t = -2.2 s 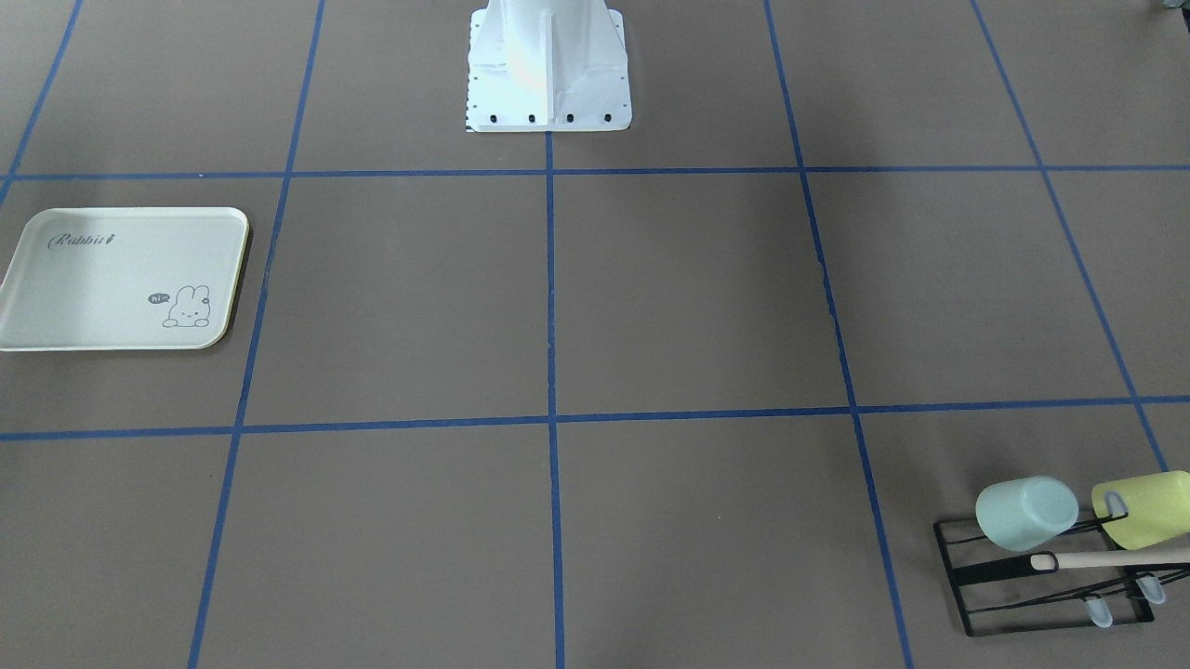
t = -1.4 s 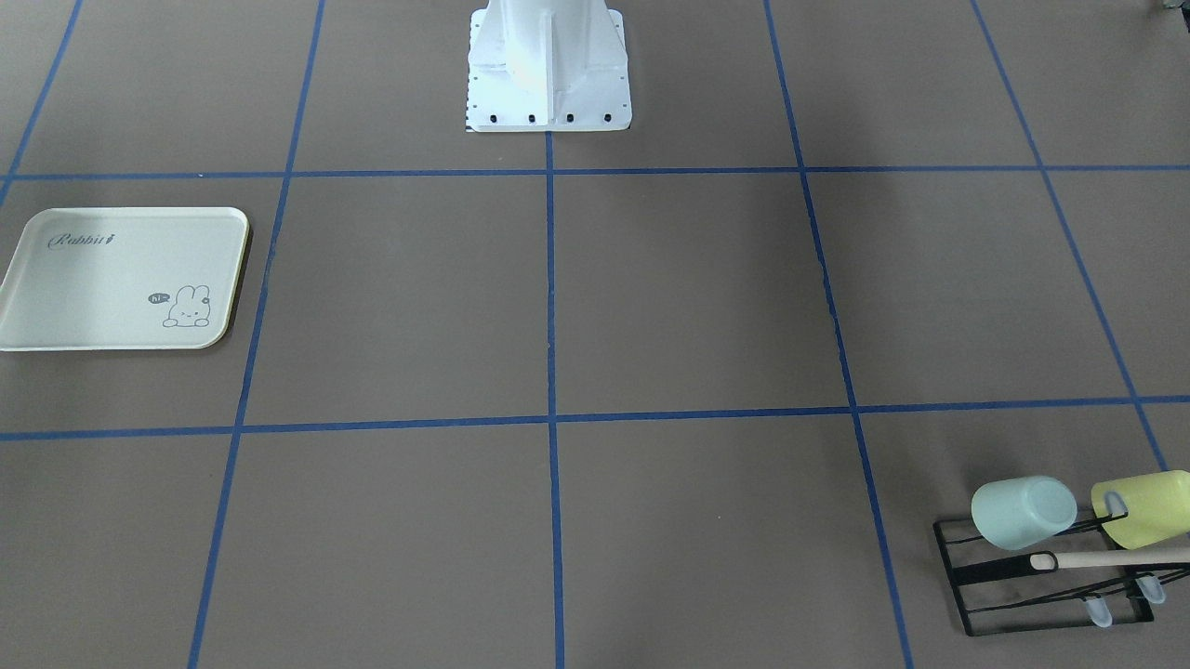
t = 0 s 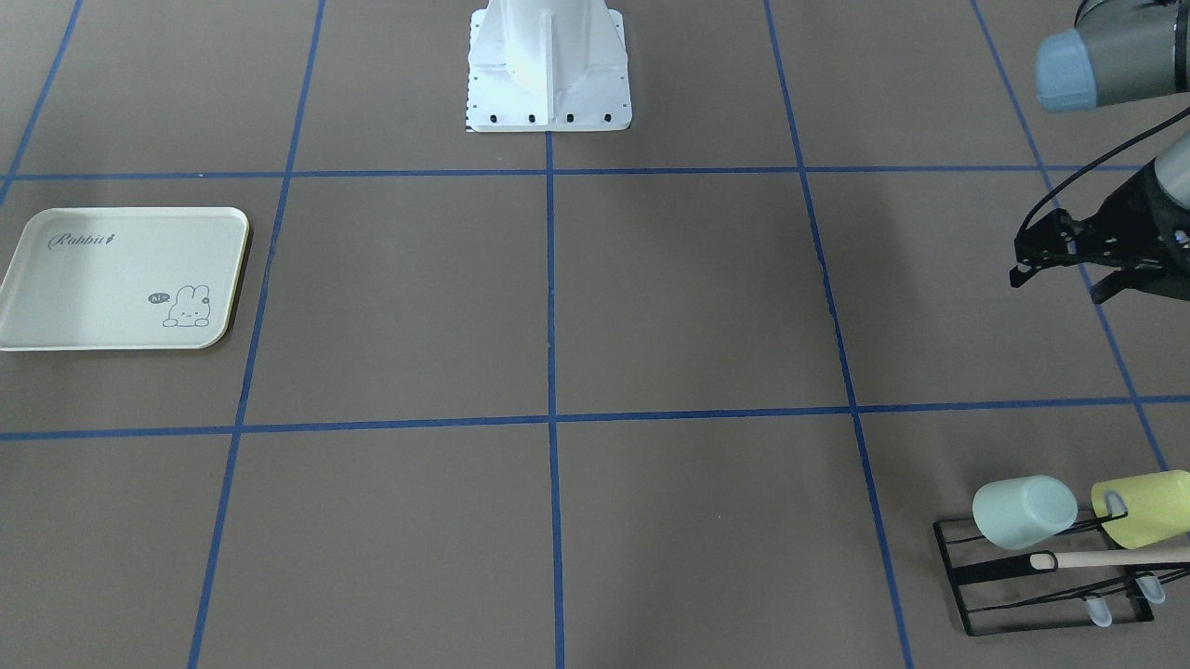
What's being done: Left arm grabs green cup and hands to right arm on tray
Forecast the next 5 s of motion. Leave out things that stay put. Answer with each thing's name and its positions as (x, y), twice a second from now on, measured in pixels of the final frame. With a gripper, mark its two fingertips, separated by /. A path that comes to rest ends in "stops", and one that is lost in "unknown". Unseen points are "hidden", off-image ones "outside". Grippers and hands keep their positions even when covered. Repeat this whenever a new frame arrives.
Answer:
pale green cup: (1024, 513) (1024, 513) (1024, 513) (1024, 513) (1024, 513) (1024, 513) (1026, 513) (1033, 516) (1039, 518) (999, 458) (941, 375)
robot's left gripper: (1096, 295)/(1020, 280) (1043, 360)/(966, 355) (1029, 412)/(951, 409) (1031, 443)/(954, 441) (1051, 455)/(973, 454) (1077, 473)/(996, 472) (1078, 490)/(997, 491) (1078, 494)/(997, 495) (1068, 499)/(1012, 500) (1133, 479)/(1075, 479) (1140, 377)/(1081, 376)

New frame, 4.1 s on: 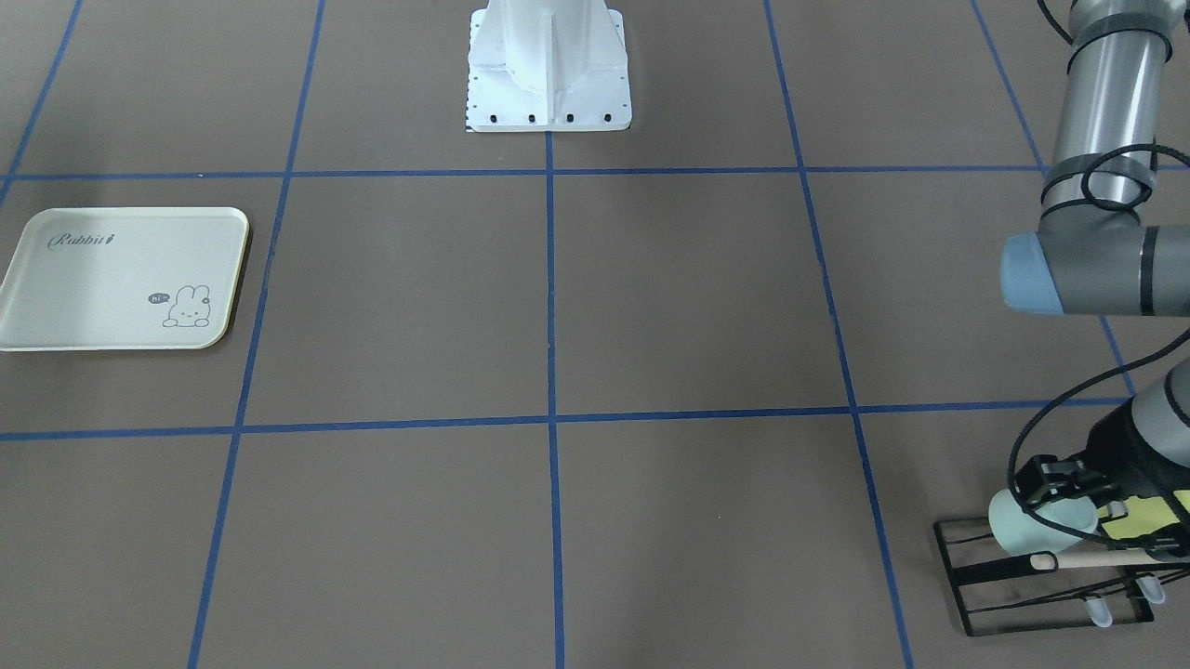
pale green cup: (1041, 518) (983, 435) (925, 352) (867, 269) (682, 181) (588, 144) (559, 132) (547, 126) (539, 83) (532, 33) (524, 0)
robot's left gripper: (1083, 502)/(1027, 503) (1145, 452)/(1087, 452) (1119, 348)/(1062, 346) (918, 245)/(874, 244) (716, 157)/(678, 151) (616, 122)/(583, 109) (590, 126)/(560, 113) (583, 116)/(553, 101) (563, 43)/(546, 19) outside outside
robot's right gripper: outside outside outside outside outside (24, 198)/outside (142, 251)/(75, 291) (300, 242)/(244, 273) (379, 159)/(338, 201) (406, 49)/(392, 110) outside/(438, 53)

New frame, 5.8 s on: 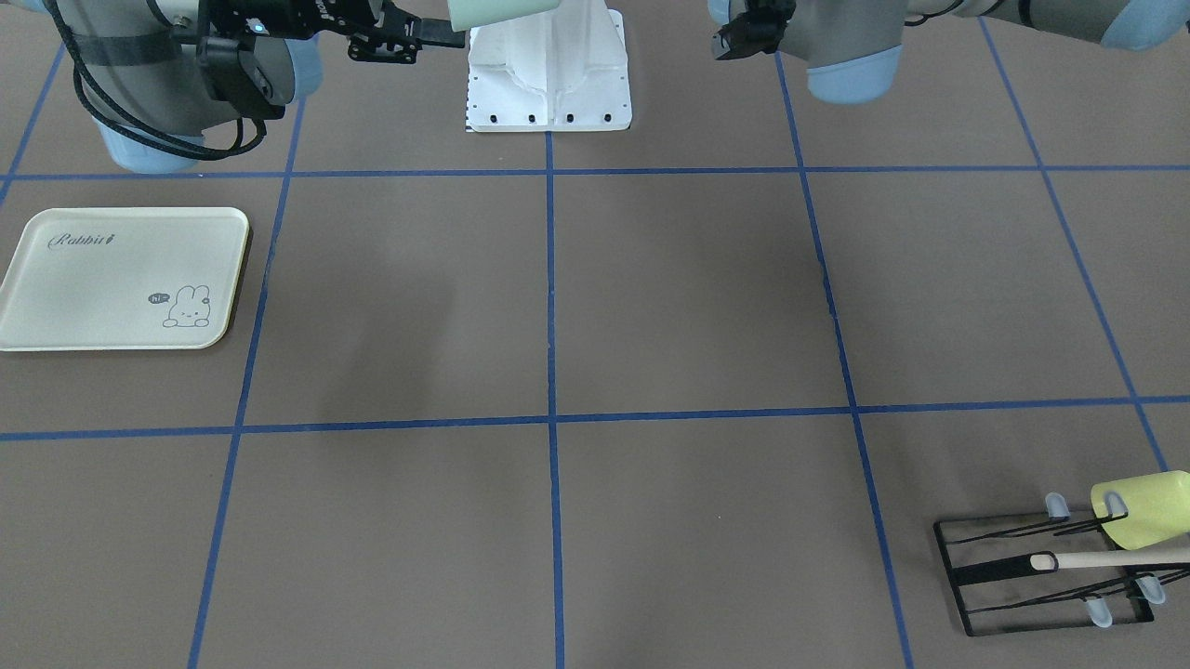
pale green cup: (506, 0) (499, 0) (490, 0) (469, 17) (408, 86) (345, 155) (209, 231) (74, 308) (26, 308) (49, 259) (75, 262)
robot's left gripper: outside outside outside outside (536, 27)/outside (572, 97)/(537, 58) (647, 148)/(587, 120) (737, 201)/(671, 201) (765, 213)/(698, 220) (768, 217)/(701, 225) (763, 225)/(698, 235)
robot's right gripper: outside/(466, 36) outside/(468, 26) outside/(468, 6) outside (428, 23)/(428, 26) (328, 172)/(328, 173) (129, 271)/(128, 272) (2, 314)/(1, 315) outside (13, 254)/(10, 255) (57, 260)/(54, 260)

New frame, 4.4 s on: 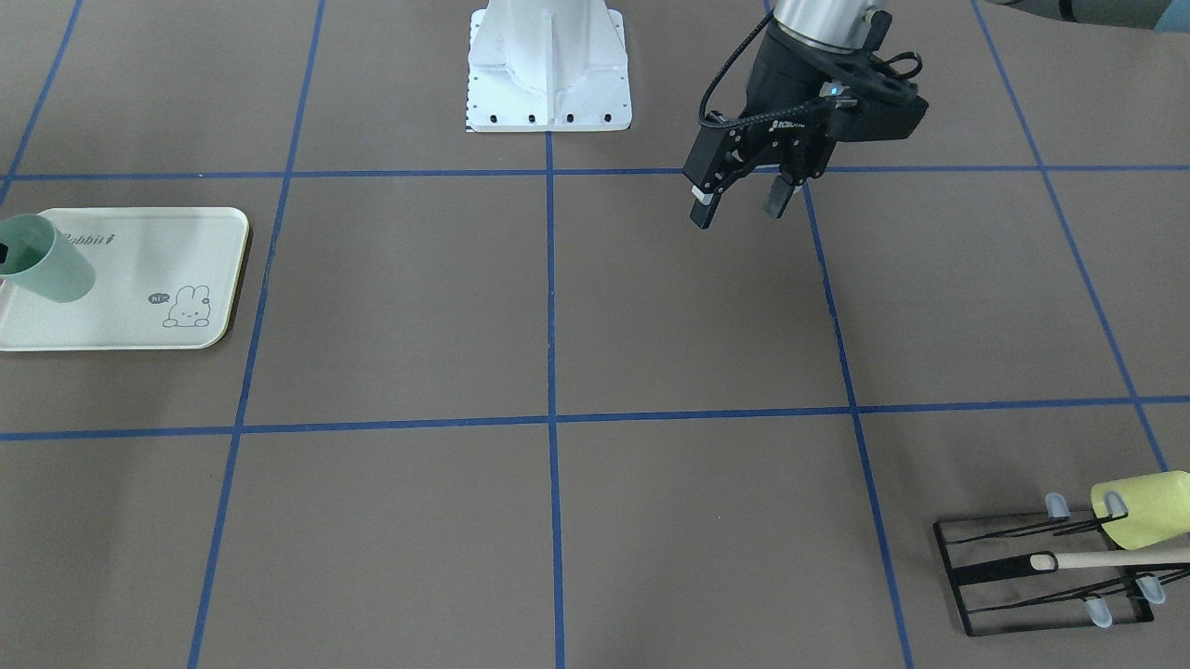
pale green cup: (45, 258) (71, 261) (95, 264) stops
robot's left gripper: (768, 216)/(701, 224) (764, 222)/(698, 232) (759, 228)/(693, 239) (752, 225)/(684, 234) (750, 225)/(682, 234) (770, 227)/(698, 233) (906, 218)/(821, 225) (1094, 222)/(997, 219) outside/(1155, 184) outside outside
robot's right gripper: (2, 260)/outside (51, 257)/(48, 258) (66, 267)/(63, 268) (63, 268)/(58, 269) (75, 263)/(42, 270) (51, 236)/outside outside outside outside outside outside

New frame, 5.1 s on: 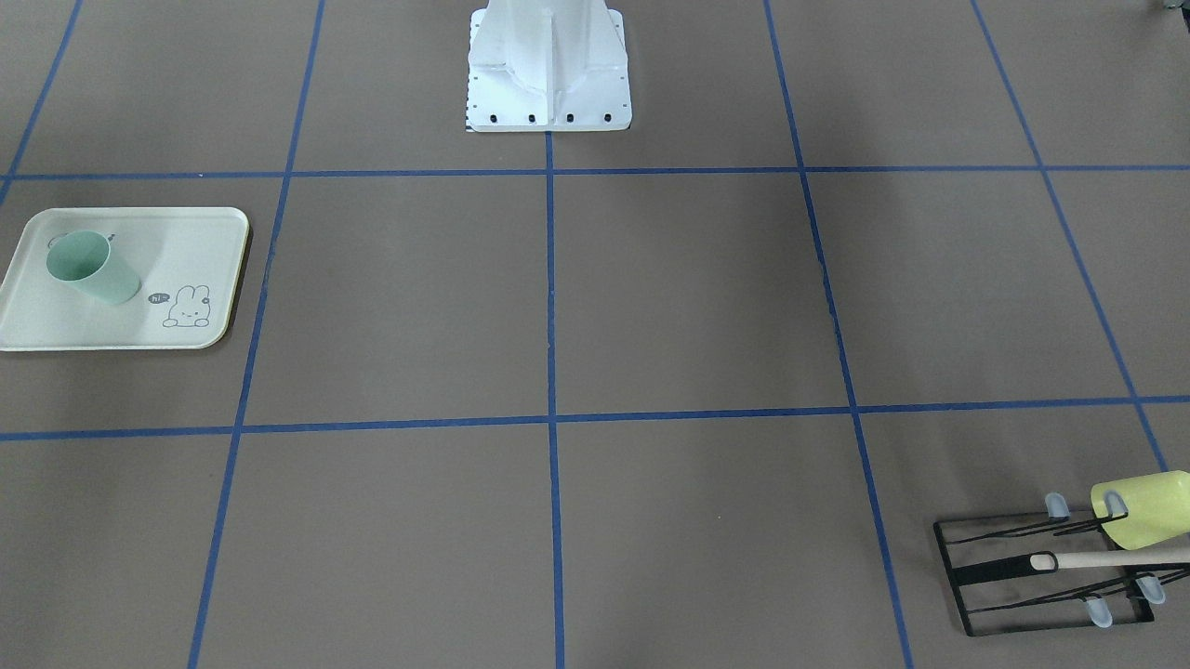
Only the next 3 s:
robot's left gripper: outside outside/(1187, 135) outside/(1186, 142) outside outside stops

